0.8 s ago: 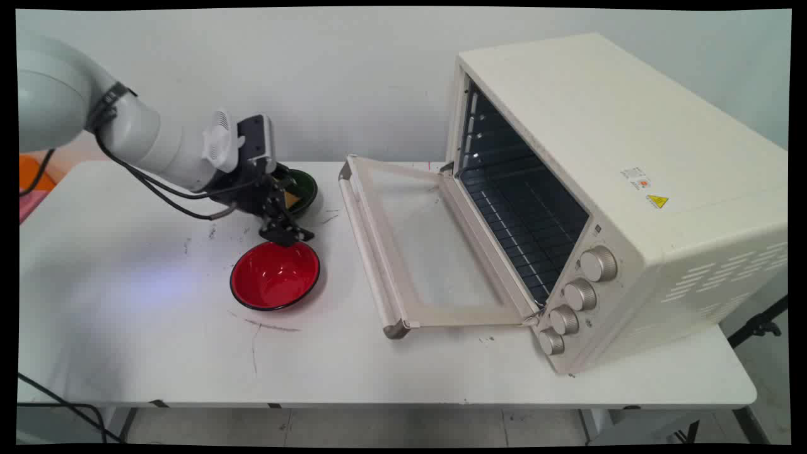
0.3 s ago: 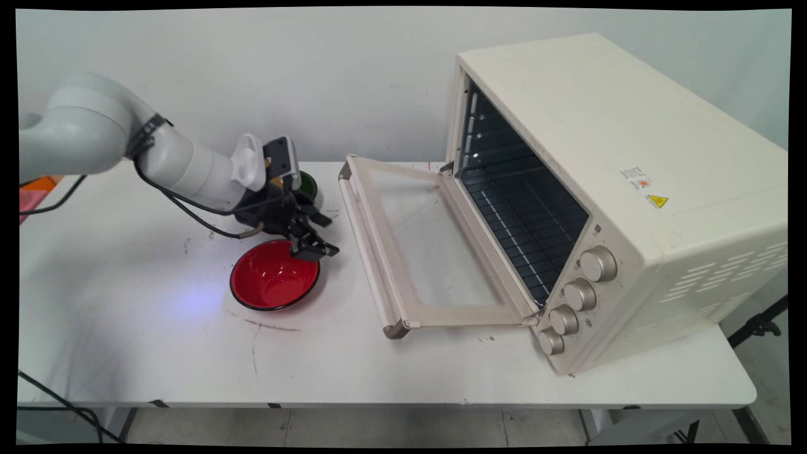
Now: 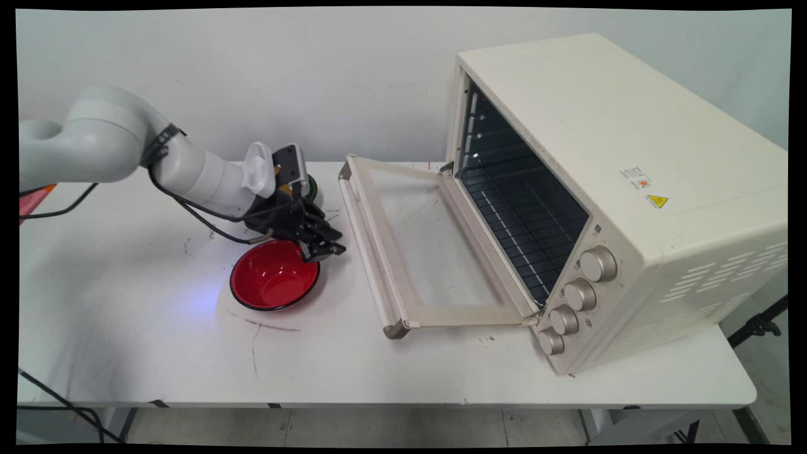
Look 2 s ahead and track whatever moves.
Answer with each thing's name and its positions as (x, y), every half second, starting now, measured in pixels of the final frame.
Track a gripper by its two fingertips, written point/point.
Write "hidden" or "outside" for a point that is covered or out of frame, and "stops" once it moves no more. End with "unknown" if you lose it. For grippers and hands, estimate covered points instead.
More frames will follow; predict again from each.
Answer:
oven door with glass window: (427, 243) (427, 243) (431, 237) (440, 226) (453, 213)
black robot gripper: (344, 250)/(342, 235) (357, 250)/(356, 243) (376, 239)/(375, 234) (396, 220)/(395, 214) (415, 194)/(414, 188)

